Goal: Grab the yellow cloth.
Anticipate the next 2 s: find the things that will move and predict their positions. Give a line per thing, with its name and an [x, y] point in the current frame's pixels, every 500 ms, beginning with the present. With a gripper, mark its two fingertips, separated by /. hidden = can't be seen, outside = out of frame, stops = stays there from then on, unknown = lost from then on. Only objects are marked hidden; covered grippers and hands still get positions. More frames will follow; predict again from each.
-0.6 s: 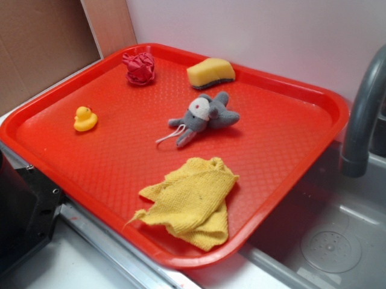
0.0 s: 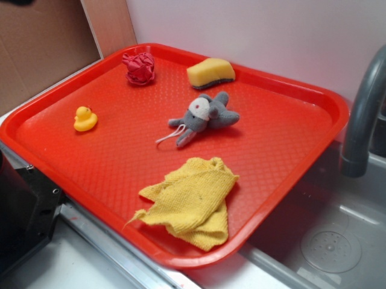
robot's right gripper: outside [36, 45]/[80, 44] [127, 116]/[175, 124] [173, 172]/[217, 193] [188, 200]/[220, 219]

